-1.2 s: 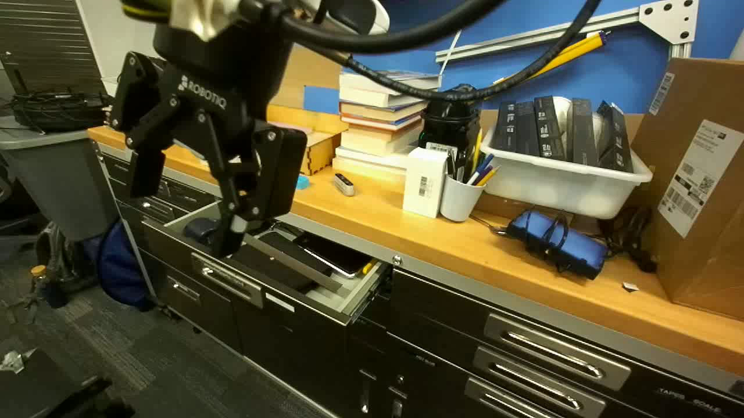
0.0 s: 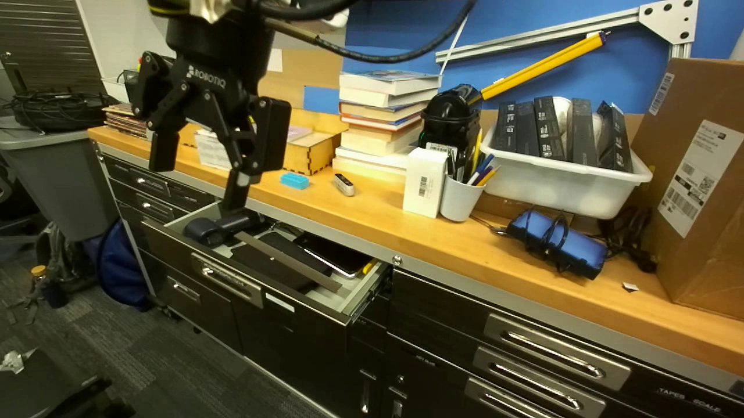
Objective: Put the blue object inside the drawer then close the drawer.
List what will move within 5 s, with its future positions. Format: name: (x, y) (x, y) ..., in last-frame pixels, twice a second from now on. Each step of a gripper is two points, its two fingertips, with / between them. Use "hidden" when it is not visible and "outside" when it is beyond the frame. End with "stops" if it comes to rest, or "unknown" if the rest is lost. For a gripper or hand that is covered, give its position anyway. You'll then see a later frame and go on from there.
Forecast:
blue toy block: (295, 181) (295, 181) (295, 181) (295, 181) (295, 181) (295, 181) (295, 181) (295, 181) (283, 200) (269, 223) (256, 245)
gripper: (231, 211)/(164, 176) (250, 171)/(206, 159) (262, 172)/(230, 163) (284, 174)/(260, 164) (296, 183)/(274, 173) (302, 181)/(281, 172) (309, 178)/(288, 170) (310, 184)/(292, 178) (305, 192)/(289, 186) (291, 230)/(275, 222) (270, 251)/(255, 239)

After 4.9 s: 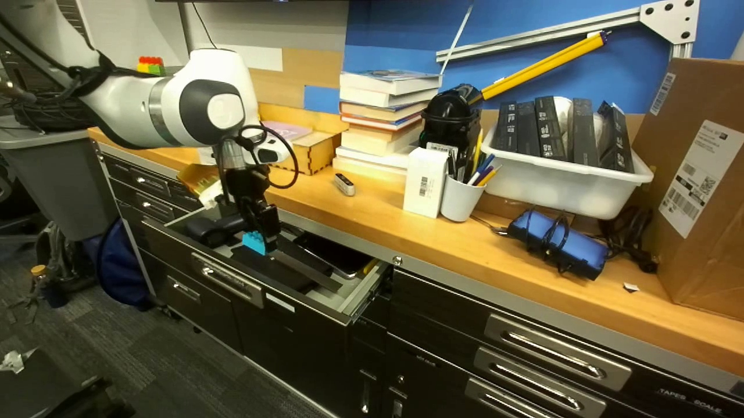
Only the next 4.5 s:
blue toy block: (256, 243) (255, 257) (255, 258) (255, 258) (263, 252) (271, 246) hidden hidden hidden hidden
black drawer with metal handle: (265, 264) (265, 264) (265, 264) (265, 264) (274, 263) (283, 261) (290, 258) (298, 253) stops
gripper: (272, 250)/(257, 238) (267, 256)/(249, 241) (259, 255)/(238, 239) (250, 287)/(226, 271) (255, 305)/(228, 291) (259, 282)/(233, 272) (276, 260)/(252, 251) (288, 249)/(266, 240) (284, 248)/(262, 240) (245, 249)/(218, 243)

